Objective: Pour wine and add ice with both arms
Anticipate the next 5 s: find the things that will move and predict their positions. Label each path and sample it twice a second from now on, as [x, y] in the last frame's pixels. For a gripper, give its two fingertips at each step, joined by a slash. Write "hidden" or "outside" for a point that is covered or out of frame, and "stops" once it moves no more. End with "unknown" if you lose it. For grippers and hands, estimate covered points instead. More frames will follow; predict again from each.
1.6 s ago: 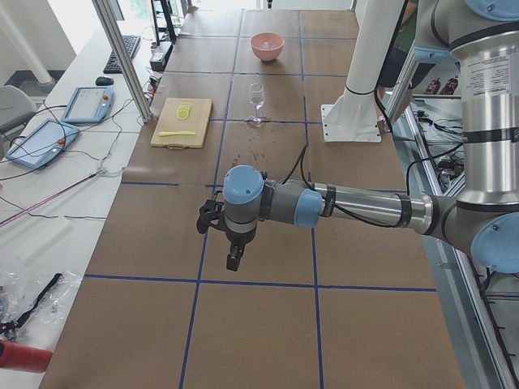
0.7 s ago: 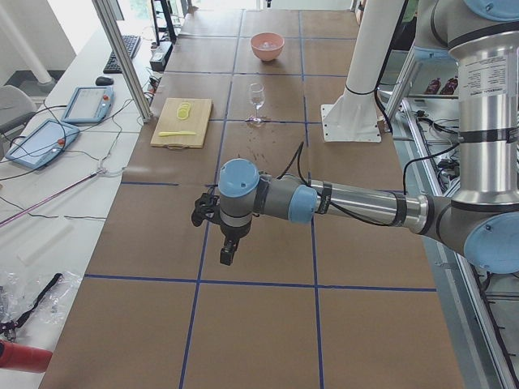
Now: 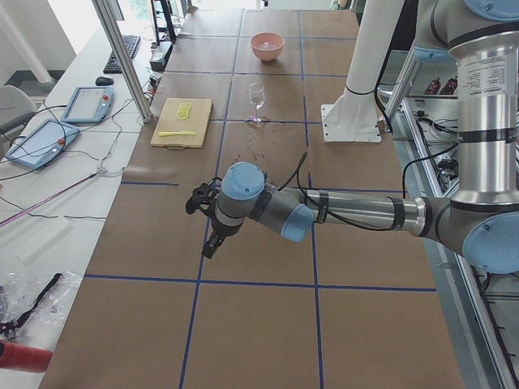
robot's left gripper: [210, 253]/[227, 230] [194, 231]/[215, 212] [195, 203]/[217, 186] [214, 177]/[229, 160] [237, 176]/[246, 158] [252, 179]/[259, 163] [258, 181]/[264, 165] [259, 189]/[265, 173] [259, 193]/[264, 178] [258, 191]/[261, 182] [258, 191]/[260, 184]

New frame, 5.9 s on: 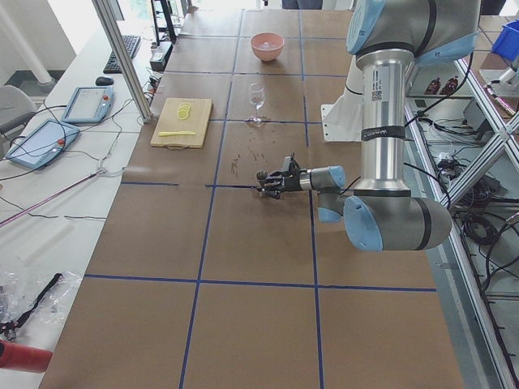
steel jigger: [262, 184] [261, 177] [260, 169] [258, 149] [256, 128] [254, 108] [253, 100] [252, 97] [251, 95] stops
robot's left gripper: [257, 190]/[260, 183] [257, 185]/[258, 181] [257, 174]/[258, 171] [255, 151]/[257, 148] [251, 128]/[253, 125] [250, 113]/[252, 110] [249, 106]/[252, 104] [248, 102]/[251, 101] [247, 99]/[249, 99] [245, 95]/[247, 97] [244, 90]/[246, 93]

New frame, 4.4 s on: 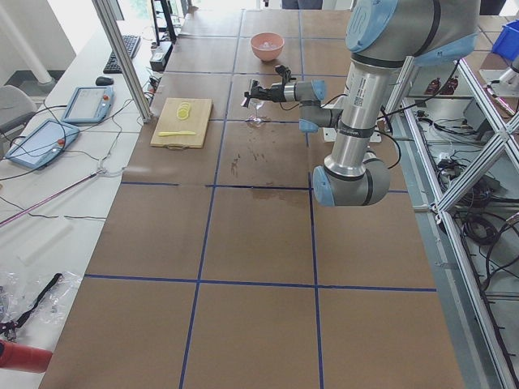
steel jigger: [250, 94] [249, 93] [248, 92] [247, 90] [247, 89] [247, 87] [247, 86] [248, 89] [249, 92] [250, 110] [251, 136]
robot's left gripper: [245, 96]/[248, 97] [244, 91]/[246, 93] [244, 88]/[245, 92] [243, 87]/[244, 91] [242, 85]/[243, 89] [242, 84]/[243, 88] [242, 80]/[243, 84] [241, 78]/[242, 81] [243, 85]/[244, 88] [245, 113]/[248, 114] [248, 148]/[252, 148]

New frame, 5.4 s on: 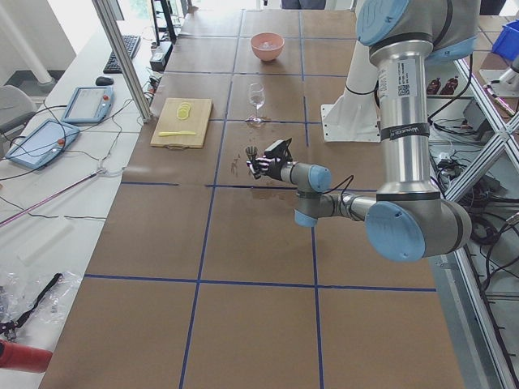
steel jigger: [252, 160] [246, 173] [246, 176] [248, 178] [251, 179] [253, 181] [256, 182] [257, 183] [259, 183] [259, 183] hidden
robot's left gripper: [248, 164]/[252, 161] [242, 179]/[245, 176] [239, 181]/[241, 177] [245, 181]/[248, 177] [250, 183]/[252, 179] [252, 185]/[254, 182] [253, 186]/[255, 182] [252, 186]/[256, 181] [251, 188]/[261, 174] [249, 179]/[259, 163] [242, 171]/[253, 156]

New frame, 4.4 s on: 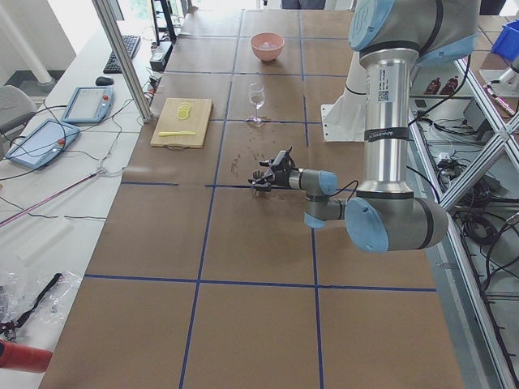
robot's left gripper: [249, 180]/[260, 165] [243, 172]/[254, 157] [224, 171]/[239, 159] [188, 194]/[206, 183] [165, 224]/[189, 212] [197, 280]/[214, 257] [231, 291]/[240, 262] [237, 278]/[245, 250] [231, 274]/[241, 246] [229, 272]/[240, 245] [227, 272]/[238, 244]
robot's right gripper: [268, 6]/[266, 1] [268, 6]/[266, 1] [267, 6]/[266, 1] [267, 6]/[266, 1] [268, 6]/[266, 1] [268, 6]/[266, 1] [268, 6]/[267, 2] [266, 3]/outside [264, 9]/[260, 4] [265, 25]/[263, 21] [268, 37]/[267, 31]

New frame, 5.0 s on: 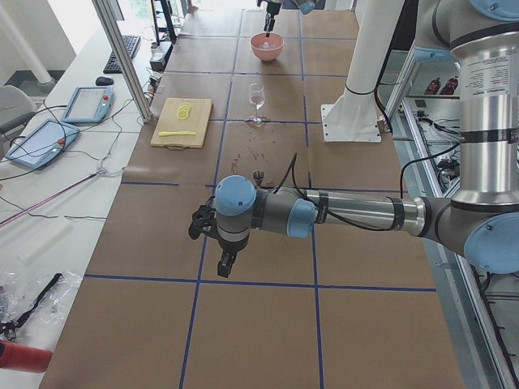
clear ice cube: [266, 45] [266, 45] [266, 45] [266, 45] [265, 43] [264, 40] [262, 37] [259, 36] [256, 44] [257, 58] [257, 72]
robot's right gripper: [268, 37]/[267, 32] [272, 43]/[267, 37] [274, 45]/[266, 40] [272, 47]/[265, 41] [271, 47]/[265, 43] [268, 46]/[266, 44] [265, 38]/[262, 37] [258, 33]/[257, 32] [259, 49]/[258, 47] [261, 67]/[261, 65] [258, 76]/[258, 74]

